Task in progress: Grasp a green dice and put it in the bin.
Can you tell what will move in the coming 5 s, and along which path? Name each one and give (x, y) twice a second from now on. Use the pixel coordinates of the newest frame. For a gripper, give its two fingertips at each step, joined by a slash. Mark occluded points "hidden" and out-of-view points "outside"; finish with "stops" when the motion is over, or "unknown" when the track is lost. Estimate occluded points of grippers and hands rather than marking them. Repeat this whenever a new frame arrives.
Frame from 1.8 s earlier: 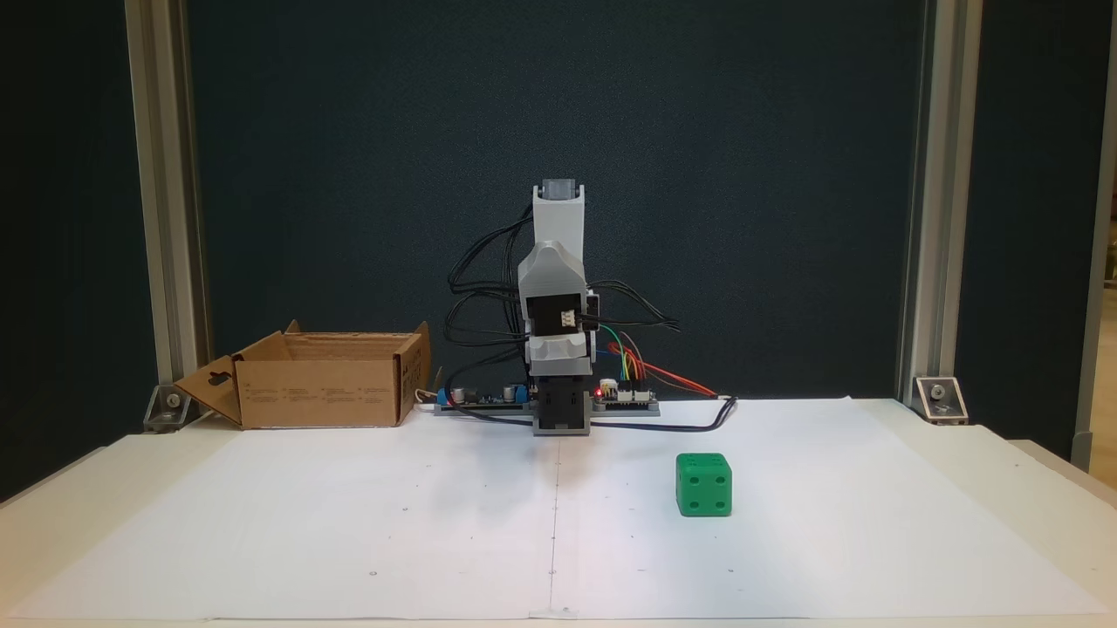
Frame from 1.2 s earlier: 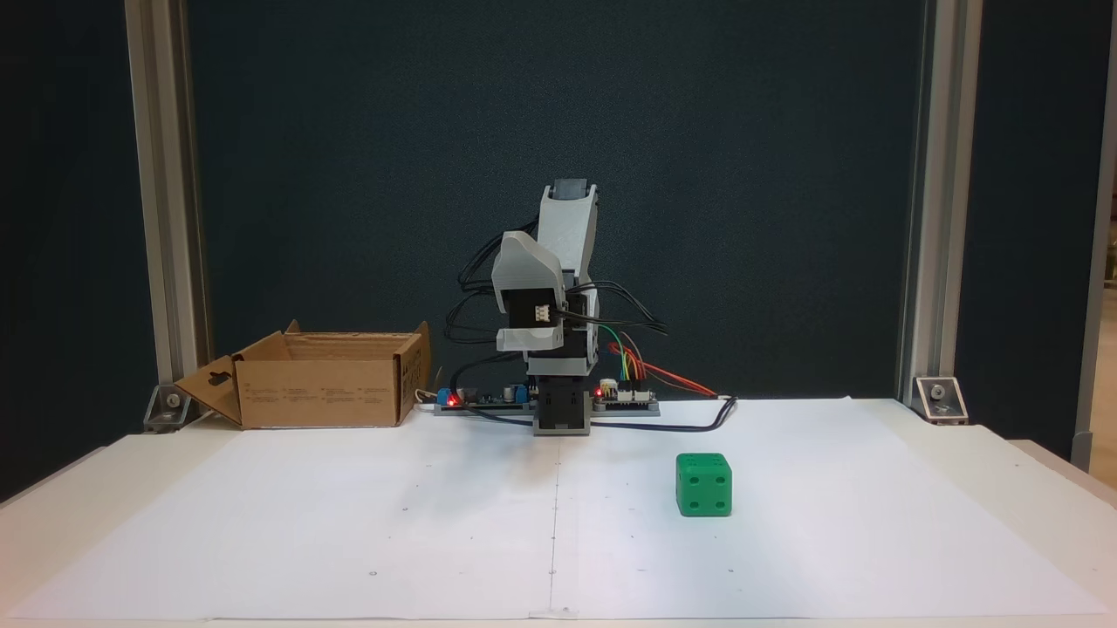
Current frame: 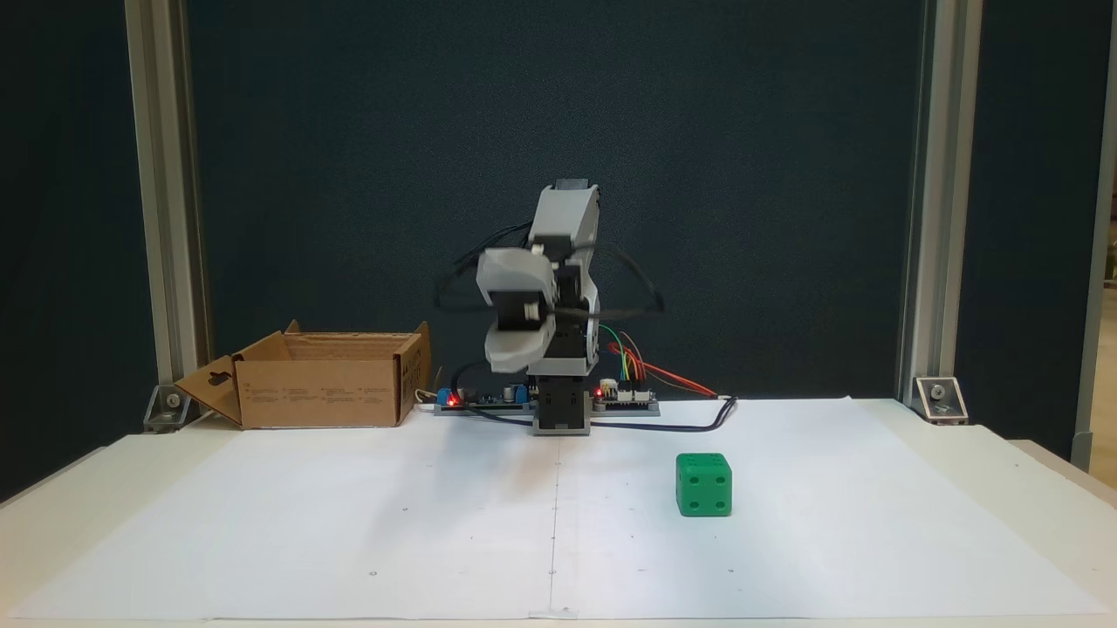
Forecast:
gripper: (496, 267)/(509, 343) (524, 274)/(540, 332) (610, 316)/(614, 324) (664, 329)/(657, 323) (685, 359)/(684, 348) (690, 369)/(691, 358) (705, 381)/(703, 370) (708, 412)/(707, 395) (716, 434)/(713, 413) (710, 462)/(708, 437) (709, 489)/(708, 462)

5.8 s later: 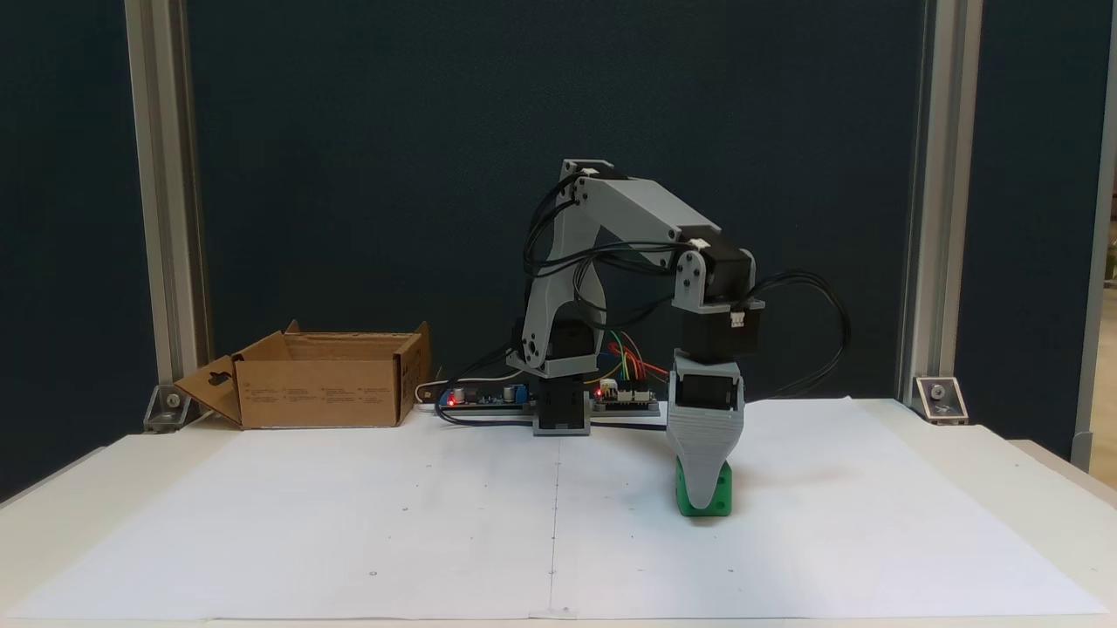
green dice: (703, 485) (703, 485) (702, 484) (690, 451) (650, 305) (511, 266) (347, 253) (340, 310) hidden hidden hidden
gripper: (700, 518)/(701, 487) (702, 522)/(703, 495) (700, 521)/(701, 499) (687, 492)/(689, 477) (644, 306)/(655, 306) (440, 273)/(472, 280) (325, 266)/(356, 273) (317, 346)/(345, 348) (292, 343)/(340, 349) (231, 227)/(298, 264) (492, 223)/(513, 278)

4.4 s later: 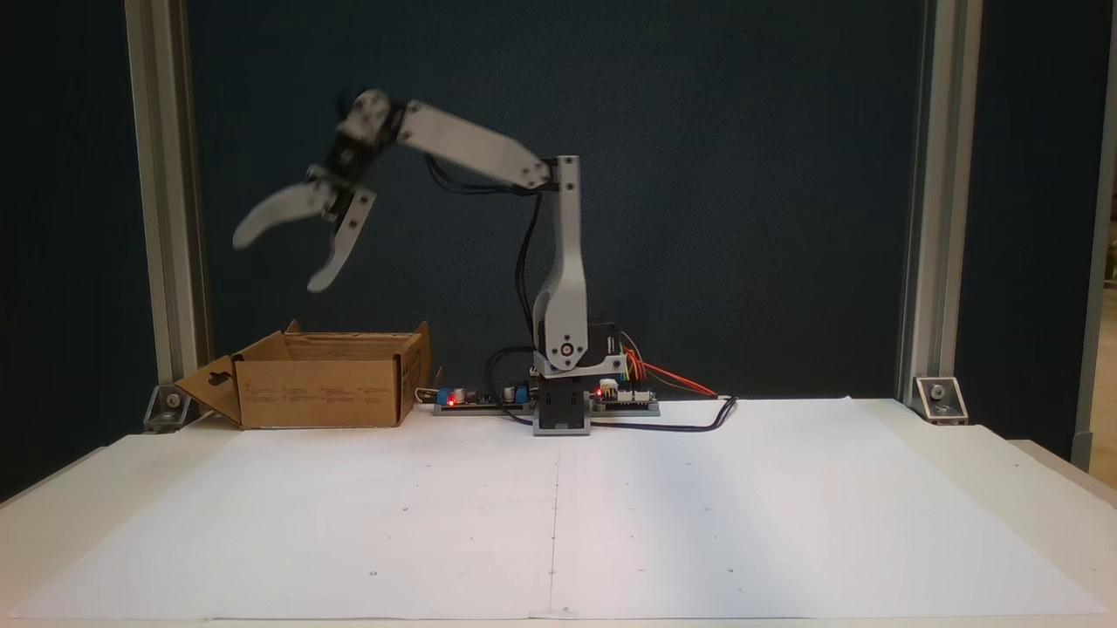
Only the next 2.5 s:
gripper: (229, 256)/(294, 284) (421, 216)/(458, 267) (528, 330)/(540, 377) (555, 303)/(562, 370) (552, 299)/(558, 371) (548, 268)/(553, 340)

